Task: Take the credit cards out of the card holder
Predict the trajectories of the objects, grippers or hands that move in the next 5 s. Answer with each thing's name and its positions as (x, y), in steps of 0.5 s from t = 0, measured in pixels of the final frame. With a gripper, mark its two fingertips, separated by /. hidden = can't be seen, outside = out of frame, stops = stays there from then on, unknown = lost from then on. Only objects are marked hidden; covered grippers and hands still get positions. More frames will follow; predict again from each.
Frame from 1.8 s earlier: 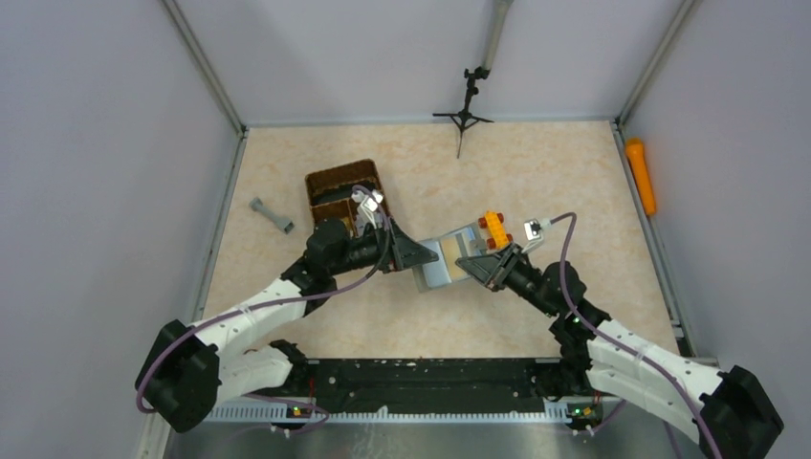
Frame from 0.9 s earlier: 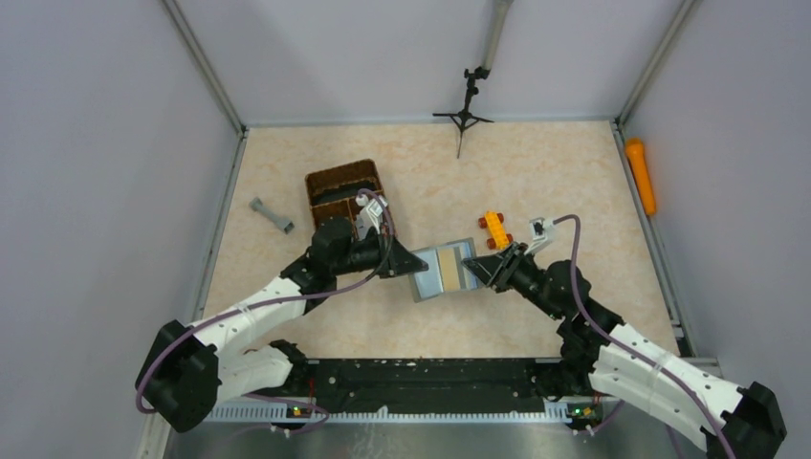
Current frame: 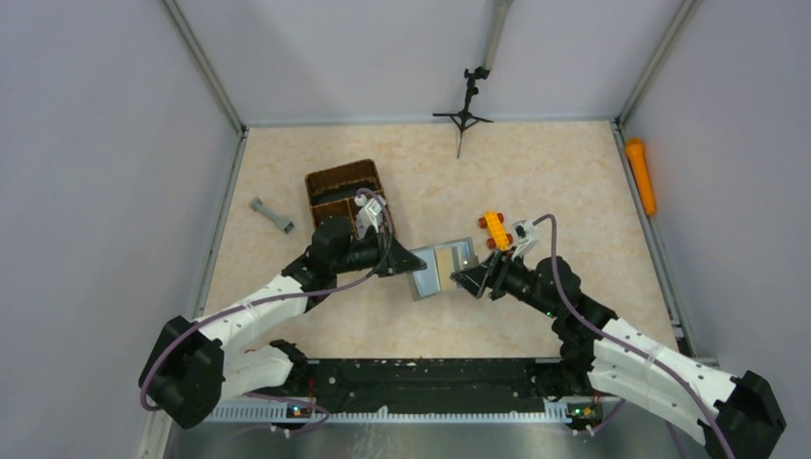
grey card holder with blue sleeves: (444, 269) (442, 270) (443, 272) (451, 275) (455, 280) (463, 275) (466, 272) (467, 272) (469, 270) (465, 267) (464, 266)
gold credit card: (454, 268) (457, 265) (458, 269) (465, 269) (469, 274) (473, 270) (474, 269) (471, 272) (457, 272) (452, 269) (448, 268)
robot's left gripper: (425, 264)/(425, 264) (426, 266)/(426, 266) (427, 267)/(427, 267) (437, 273)/(437, 273) (446, 275)/(446, 275) (448, 277)/(460, 276) (459, 277)/(477, 276) (452, 274)/(464, 272) (433, 278)/(452, 275) (447, 269)/(449, 268) (443, 266)/(443, 266)
robot's right gripper: (453, 274)/(465, 271) (457, 274)/(467, 267) (459, 277)/(465, 274) (456, 282)/(462, 279) (458, 284)/(461, 282) (464, 279)/(466, 279) (466, 276)/(467, 276) (475, 276)/(477, 275) (480, 272)/(481, 272) (476, 270)/(477, 270) (479, 268)/(494, 268)

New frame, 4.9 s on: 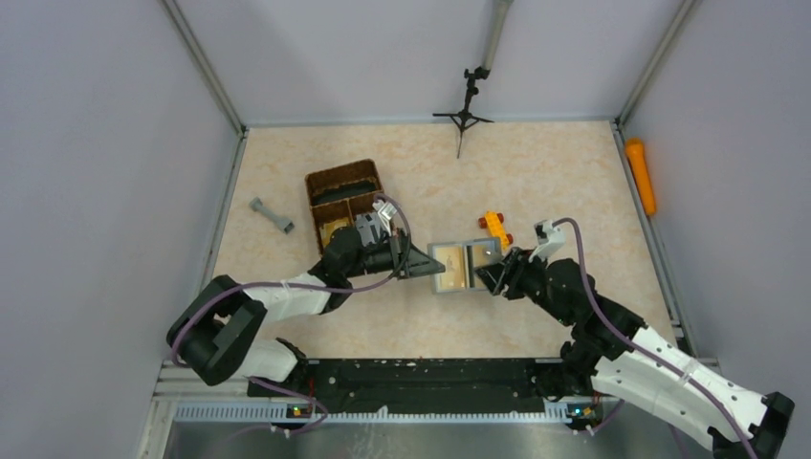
robot's right gripper: (477, 268)/(490, 268) (492, 265)/(502, 263) (458, 281)/(466, 279) (458, 275)/(462, 274) (460, 273)/(460, 273) (464, 272)/(464, 272) (459, 272)/(462, 272) (455, 274)/(455, 274) (458, 271)/(458, 271) stops

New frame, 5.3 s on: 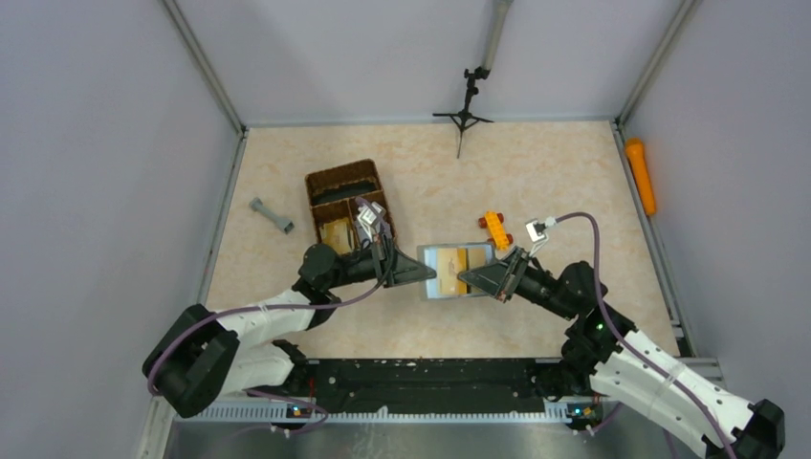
grey card holder with blue sleeves: (456, 271) (421, 250) (332, 195) (311, 192) (299, 192) (306, 195) (333, 205) (381, 220) (411, 235) (418, 241) (420, 244)
gold credit card: (452, 271) (464, 268) (431, 260) (374, 237) (335, 226) (332, 233) (335, 236) hidden hidden hidden hidden
gold card with black stripe: (475, 270) (434, 249) (344, 187) (321, 182) (309, 180) (318, 184) (347, 196) (397, 216) (426, 232) (430, 237) (432, 242)
robot's left gripper: (435, 272)/(435, 272) (403, 254)/(403, 254) (325, 209)/(325, 209) (303, 212)/(303, 212) (293, 205)/(293, 205) (296, 206)/(296, 206) (321, 216)/(321, 216) (366, 230)/(366, 230) (388, 238)/(388, 238) (392, 244)/(392, 244) (367, 239)/(381, 238)
robot's right gripper: (460, 273)/(460, 273) (470, 271)/(470, 271) (437, 263)/(437, 263) (370, 231)/(370, 231) (338, 229)/(338, 229) (333, 230)/(338, 231) (373, 232)/(384, 231) (420, 249)/(439, 242) (434, 237)/(447, 233) (443, 230)/(443, 230) (445, 235)/(446, 235)

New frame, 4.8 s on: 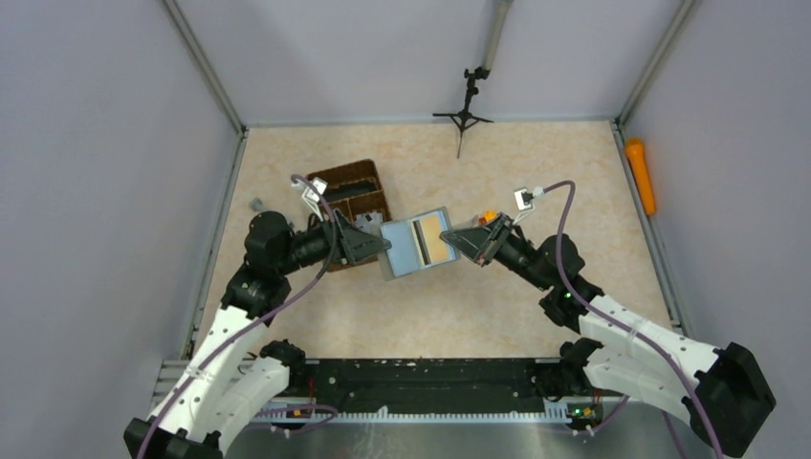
grey card holder with blue sleeves: (419, 243) (422, 247) (423, 248) (423, 249) (422, 254) (424, 252) (423, 248) (423, 248) (436, 245) (443, 244) (447, 246)
gold card with black stripe: (431, 241) (434, 243) (436, 244) (436, 246) (437, 251) (439, 249) (439, 246) (435, 247) (411, 240) hidden hidden
robot's left gripper: (380, 243)/(389, 242) (366, 243)/(377, 242) (427, 260)/(434, 260) (422, 251)/(427, 251) (420, 250)/(428, 249) (427, 247)/(429, 247) (426, 243)/(426, 243) (429, 246)/(429, 246) (408, 238)/(408, 238) (368, 223)/(368, 223) (332, 219)/(332, 219)
robot's right gripper: (444, 234)/(444, 234) (450, 238)/(450, 238) (447, 239)/(447, 239) (448, 241)/(448, 241) (448, 246)/(448, 246) (450, 243)/(450, 243) (451, 240)/(451, 240) (449, 241)/(449, 241) (463, 236)/(463, 236) (487, 232)/(488, 232) (503, 236)/(503, 236)

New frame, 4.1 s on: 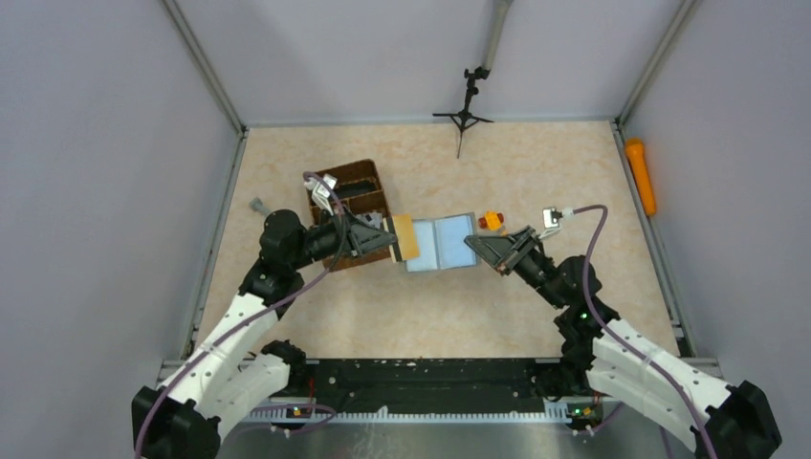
grey card holder with blue sleeves: (441, 243) (444, 245) (448, 246) (451, 247) (455, 249) (457, 250) (454, 248) stops
robot's left gripper: (396, 237)/(396, 237) (357, 218)/(357, 218) (332, 222)/(332, 222) (329, 226)/(330, 226) (338, 226)/(360, 220) (399, 246)/(414, 242) (435, 246)/(437, 246) (444, 243)/(444, 243) stops
robot's right gripper: (468, 237)/(468, 237) (493, 231)/(493, 231) (504, 236)/(504, 236) (506, 239)/(506, 239) (503, 239)/(503, 239) (484, 243)/(484, 243) (476, 244)/(476, 244) (467, 241)/(467, 241) (470, 243)/(472, 245) (477, 248)/(478, 248) (466, 250)/(466, 250)

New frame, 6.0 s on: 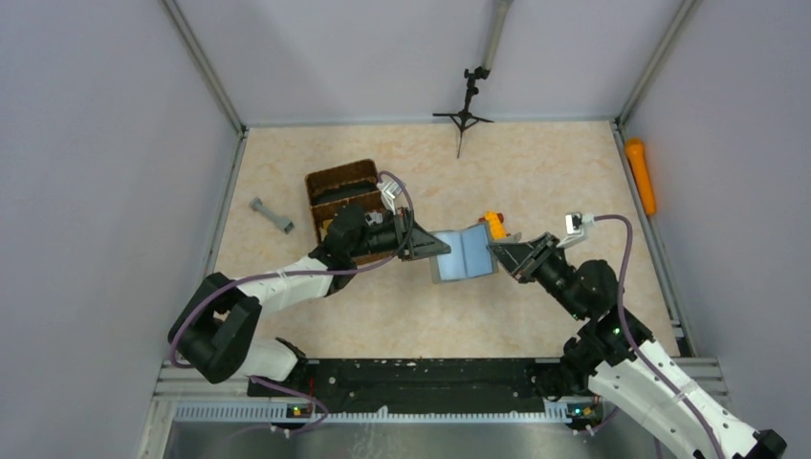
grey card holder with blue sleeves: (463, 254) (459, 255) (457, 256) (457, 260) (456, 262) (457, 263) (461, 265) (469, 272) (474, 284) (478, 285) (479, 275)
robot's left gripper: (450, 248)/(450, 248) (450, 248)/(450, 248) (450, 251)/(451, 250) (454, 254)/(460, 250) (455, 255)/(464, 251) (459, 261)/(462, 260) (460, 260)/(461, 260) (450, 273)/(462, 269) (453, 286)/(453, 286) (464, 272)/(464, 272) (444, 263)/(455, 262)
robot's right gripper: (489, 244)/(491, 245) (472, 245)/(472, 245) (475, 248)/(475, 248) (475, 252)/(475, 252) (476, 252)/(476, 252) (475, 251)/(475, 251) (488, 248)/(488, 248) (492, 259)/(492, 259) (483, 275)/(487, 276) (463, 293)/(477, 294) (465, 282)/(476, 282)

